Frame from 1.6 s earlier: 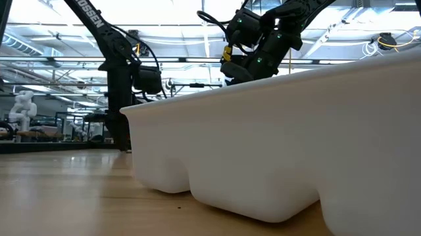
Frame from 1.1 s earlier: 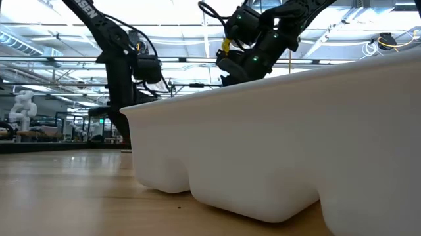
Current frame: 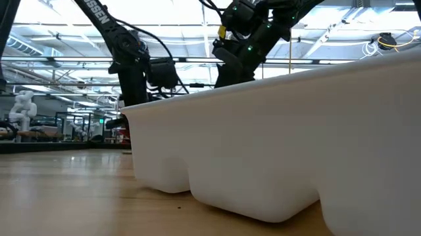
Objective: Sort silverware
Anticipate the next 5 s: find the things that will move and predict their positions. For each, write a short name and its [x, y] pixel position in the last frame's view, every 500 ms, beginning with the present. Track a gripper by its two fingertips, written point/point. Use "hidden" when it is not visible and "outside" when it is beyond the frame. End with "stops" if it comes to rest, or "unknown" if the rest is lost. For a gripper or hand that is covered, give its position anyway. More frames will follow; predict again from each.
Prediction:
robot's left gripper: [146, 155]/[146, 155] [171, 148]/[171, 148] [166, 131]/[166, 131] [164, 140]/[164, 140] [185, 157]/[185, 157] [190, 148]/[190, 148] [119, 113]/[119, 113] [101, 108]/[101, 108] [88, 106]/[88, 106] stops
robot's right gripper: [211, 98]/[218, 101] [215, 102]/[222, 106] [222, 126]/[227, 128] [211, 111]/[212, 112] [257, 81]/[247, 85] [242, 92]/[234, 93] [205, 125]/[201, 123] [180, 152]/[174, 148] [193, 182]/[193, 181] [189, 151]/[189, 151] [194, 137]/[193, 137]

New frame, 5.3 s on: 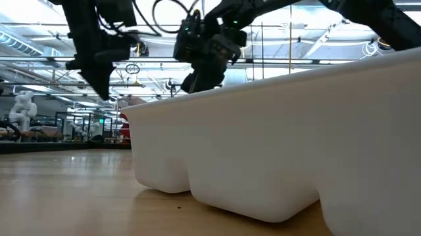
robot's left gripper: [106, 100]/[106, 100] [122, 92]/[122, 92] [126, 90]/[126, 90] [116, 112]/[116, 112] [118, 118]/[119, 117] stops
robot's right gripper: [192, 102]/[191, 104] [187, 107]/[187, 107] [189, 141]/[188, 138] [197, 178]/[198, 176] [199, 181]/[199, 181] [187, 152]/[187, 152] [181, 143]/[181, 143] [185, 159]/[190, 157] [218, 176]/[223, 172] [221, 182]/[227, 177] [223, 179]/[224, 179]

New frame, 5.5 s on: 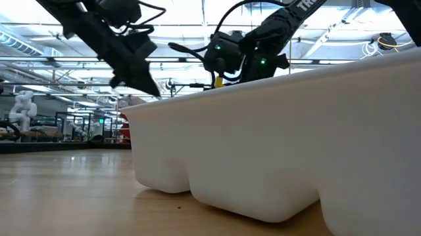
robot's left gripper: [158, 96]/[159, 95] [173, 134]/[173, 134] [183, 130]/[183, 130] [172, 141]/[172, 141] [165, 147]/[165, 147] [161, 161]/[161, 161] [149, 166]/[149, 166] [150, 166]/[150, 166] [151, 166]/[151, 166] [152, 165]/[152, 165] [159, 108]/[159, 107]
robot's right gripper: [232, 167]/[232, 166] [217, 154]/[217, 154] [213, 149]/[213, 149] [223, 123]/[223, 123] [235, 110]/[235, 110] [236, 110]/[236, 110] [243, 115]/[243, 115] [259, 147]/[257, 146] [254, 173]/[254, 169] [254, 172]/[254, 171] [246, 154]/[246, 154]

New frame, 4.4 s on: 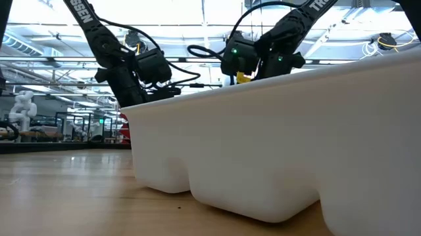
robot's left gripper: [151, 166]/[151, 166] [159, 119]/[160, 119] [150, 99]/[150, 99] [141, 103]/[141, 103] [141, 103]/[142, 103] [138, 107]/[138, 107] [138, 107]/[138, 107] [138, 107]/[138, 107] [138, 107]/[138, 107] [139, 107]/[139, 107] [147, 102]/[148, 102]
robot's right gripper: [254, 172]/[254, 172] [246, 158]/[246, 158] [243, 131]/[243, 131] [278, 93]/[278, 93] [335, 78]/[335, 78] [358, 78]/[358, 78] [356, 109]/[356, 109] [346, 105]/[339, 104] [358, 106]/[335, 105] [335, 102]/[317, 103] [329, 98]/[315, 101]

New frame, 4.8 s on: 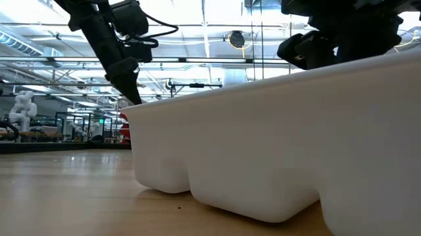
robot's left gripper: [140, 106]/[141, 106] [153, 99]/[153, 99] [153, 99]/[153, 99] [153, 99]/[153, 99] [143, 76]/[142, 74] [2, 6]/outside outside outside outside outside outside
robot's right gripper: [331, 99]/[316, 102] [328, 97]/[315, 101] [314, 87]/[302, 92] [319, 95]/[308, 99] [327, 97]/[310, 102] [328, 102]/[312, 105] [317, 102]/[304, 103] [316, 101]/[304, 103] [314, 100]/[302, 102] [314, 100]/[302, 102] [322, 98]/[311, 102]

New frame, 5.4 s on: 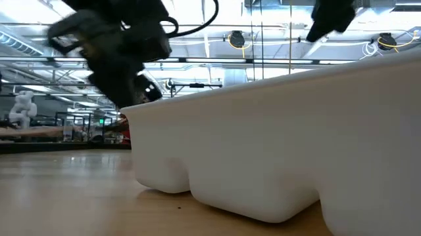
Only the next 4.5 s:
wooden knife: [72, 130] [164, 26] [191, 15] [211, 39] [257, 61] hidden hidden hidden hidden hidden
robot's left gripper: [134, 123]/[134, 123] [185, 37]/[185, 37] [214, 29]/[214, 29] [235, 54]/[235, 54] [278, 85]/[278, 85] [270, 128]/[270, 128] [270, 129]/[276, 120] outside outside outside
robot's right gripper: [315, 30]/[309, 45] [342, 10]/[341, 23] [340, 18]/[341, 27] [338, 18]/[339, 26] [338, 18]/[339, 26] [345, 13]/[344, 22] [356, 10]/[352, 21] outside outside outside

